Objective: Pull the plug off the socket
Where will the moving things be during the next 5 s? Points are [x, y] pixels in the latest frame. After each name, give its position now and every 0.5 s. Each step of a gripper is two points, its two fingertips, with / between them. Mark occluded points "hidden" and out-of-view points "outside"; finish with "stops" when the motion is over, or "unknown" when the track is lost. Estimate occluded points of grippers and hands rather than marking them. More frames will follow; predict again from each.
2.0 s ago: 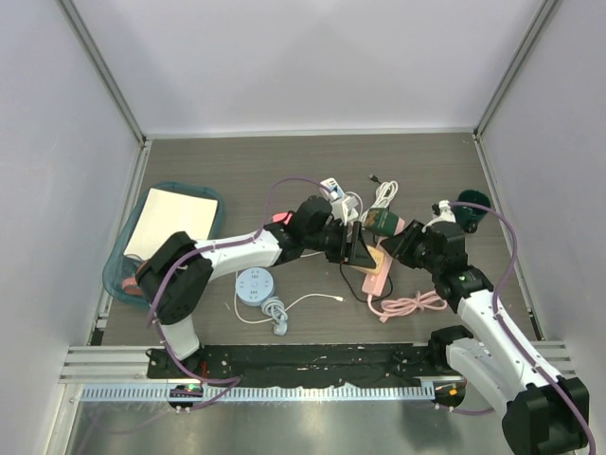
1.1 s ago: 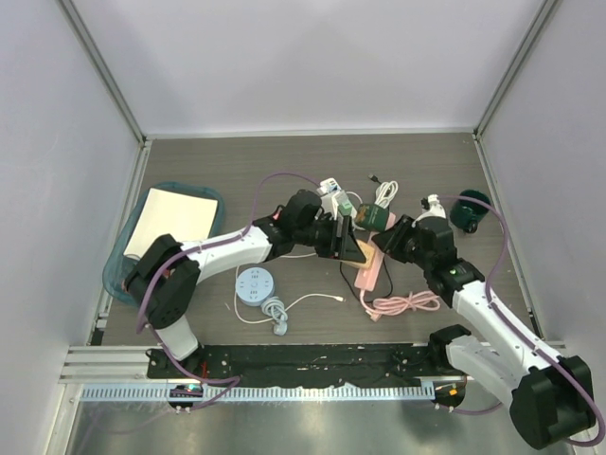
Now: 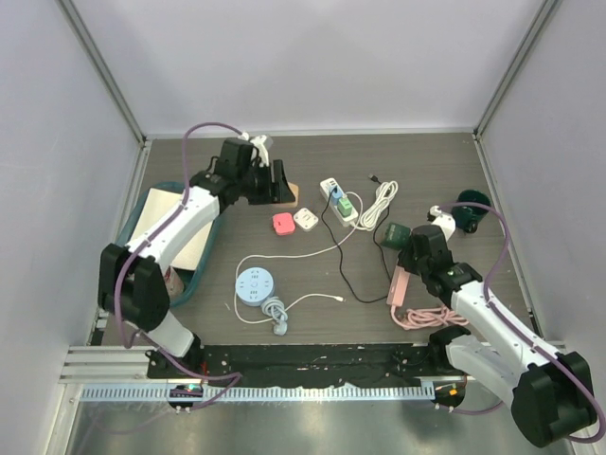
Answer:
orange cube adapter: [287, 194] [286, 194] [287, 195] [278, 196] [268, 196] hidden hidden [267, 196] stops
dark green cube adapter: [397, 236] [398, 235] [399, 235] [397, 235] [395, 235] [377, 237] [363, 239] stops
pink power strip: [403, 269] [404, 269] [404, 269] [403, 269] [403, 268] [387, 269] [376, 270] stops
robot's left gripper: [278, 201]/[295, 199] [280, 198]/[295, 194] [281, 200]/[295, 194] [264, 198]/[289, 189] [248, 188]/[276, 180] [281, 199]/[308, 196] [325, 221]/[351, 221] [350, 242]/[371, 243] stops
robot's right gripper: [403, 255]/[412, 258] [404, 255]/[413, 258] [404, 255]/[413, 258] [405, 255]/[413, 258] [402, 255]/[411, 257] [385, 254]/[393, 255] [372, 257]/[379, 258] stops

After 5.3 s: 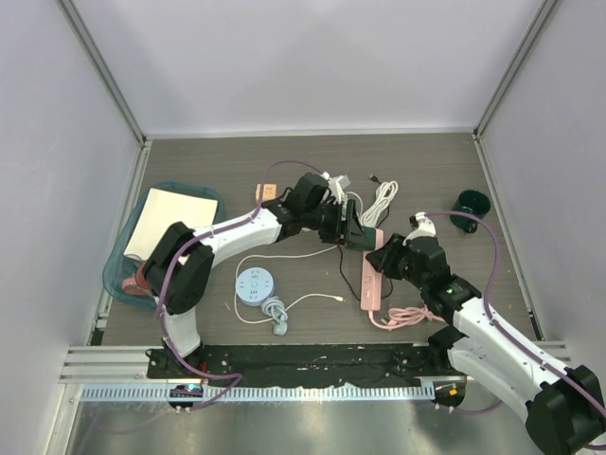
dark green cube adapter: [361, 238] [357, 234] [350, 229] [331, 223] [309, 214] [297, 226] [302, 250] [302, 265] stops
pink power strip: [373, 269] [368, 265] [363, 261] [380, 265] [400, 273] [404, 270] stops
robot's left gripper: [351, 242]/[366, 242] [346, 238]/[360, 236] [339, 234]/[353, 233] [337, 234]/[351, 233] [301, 219]/[316, 217] [286, 231]/[304, 230] [294, 259]/[310, 259] [294, 272]/[311, 272] [279, 230]/[308, 234] [245, 230]/[278, 235] [253, 217]/[285, 217]
robot's right gripper: [371, 256]/[379, 258] [367, 252]/[375, 254] [363, 248]/[370, 250] [362, 248]/[369, 249] [402, 265]/[410, 270] [408, 258]/[417, 263] [401, 236]/[429, 250] [398, 232]/[426, 244] [365, 210]/[391, 215] [342, 201]/[366, 199] [341, 209]/[349, 208]

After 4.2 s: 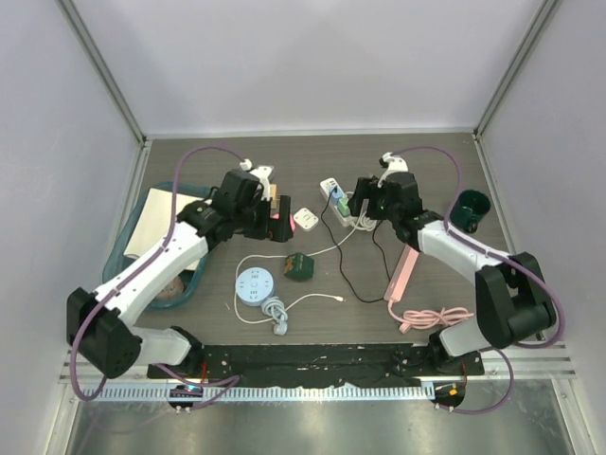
white power strip: [339, 202] [339, 202] [341, 204] [337, 197] [331, 198] [329, 200] [327, 204] [323, 203] [313, 199] stops
light green charger plug: [345, 207] hidden hidden hidden [346, 202] [346, 203] [345, 202] [357, 201] hidden hidden hidden
blue charger plug: [337, 195] [337, 195] [341, 196] [339, 192] [335, 191] [334, 194] [330, 199] [328, 199] [320, 196] stops
round blue power socket: [255, 285] [255, 285] [255, 285] [255, 285] [255, 285] [255, 285] [255, 285] [258, 284] [267, 280] stops
robot's left gripper: [260, 228]/[292, 233] [242, 231]/[275, 233] [264, 207]/[295, 205] [291, 190]/[317, 184] [311, 181]/[330, 170] [324, 184]/[330, 179] [320, 189]/[326, 185] [319, 189]/[325, 185] [305, 182]/[312, 179] [301, 176]/[308, 173] [302, 182]/[309, 179]
robot's right gripper: [350, 203]/[375, 203] [334, 206]/[355, 203] [345, 211]/[353, 210] [344, 208]/[352, 205] [340, 209]/[348, 207] [339, 210]/[347, 208] [342, 207]/[350, 205] [376, 201]/[385, 202] [415, 161]/[426, 163] [386, 216]/[394, 217] [387, 223]/[404, 229]

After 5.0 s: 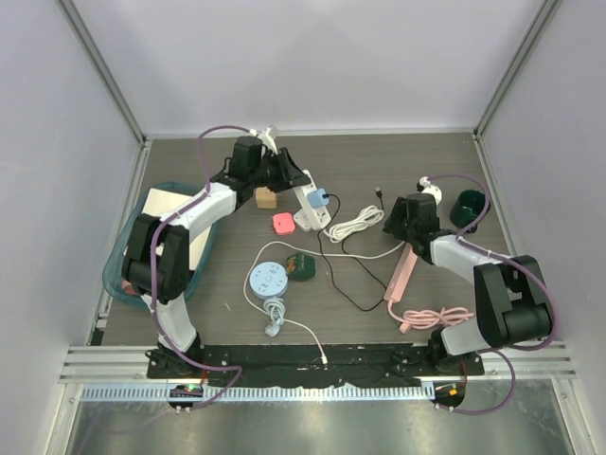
white power strip: [311, 200] [311, 203] [311, 205] [312, 207] [312, 208] [311, 209] [313, 209] stops
blue charger plug: [317, 198] [317, 201] [317, 204] [318, 206] [318, 207] [317, 208] [319, 208] [321, 208] [323, 208] [326, 211] [337, 205]
robot's left gripper: [301, 182]/[309, 179] [301, 187]/[309, 185] [303, 188]/[310, 186] [304, 189]/[311, 187] [304, 190]/[311, 187] [305, 192]/[311, 190] [306, 192]/[313, 190] stops
robot's right gripper: [387, 223]/[404, 230] [388, 198]/[417, 208] [331, 196]/[356, 195] [308, 202]/[332, 197] [310, 208]/[326, 203] [314, 209]/[322, 206] [316, 210]/[324, 207] [317, 209]/[326, 206] [321, 211]/[330, 209] [325, 212]/[333, 209] [336, 204]/[345, 202]

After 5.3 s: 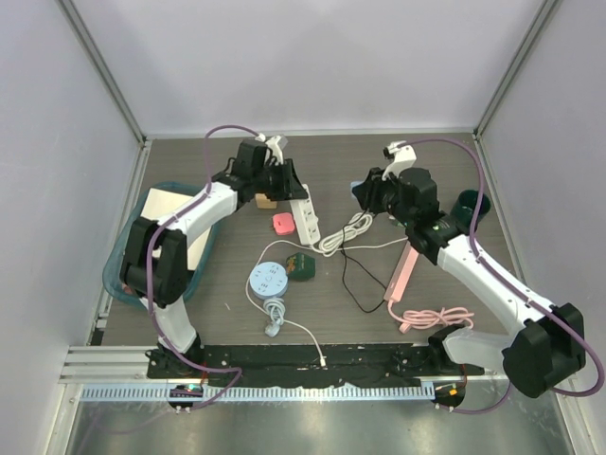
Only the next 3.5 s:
white power strip: [304, 215] [326, 194] [332, 192] [328, 199] stops
light green charger plug: [398, 220] [401, 222] hidden hidden hidden [410, 217] hidden hidden
blue charger plug: [359, 190] [394, 195] [389, 199] [357, 230] [343, 260] [341, 274] stops
robot's left gripper: [299, 196]/[307, 195] [321, 177]/[328, 175] [330, 174]/[339, 171] [307, 166]/[331, 163] [286, 150]/[314, 148] [271, 190]/[299, 189] [266, 199]/[292, 200] [258, 221]/[280, 226]
robot's right gripper: [357, 189]/[366, 188] [391, 195]/[402, 196] [387, 199]/[397, 200] [355, 230]/[363, 229] [339, 261]/[345, 261] [335, 265]/[355, 263] [358, 225]/[388, 227] [377, 215]/[409, 223]

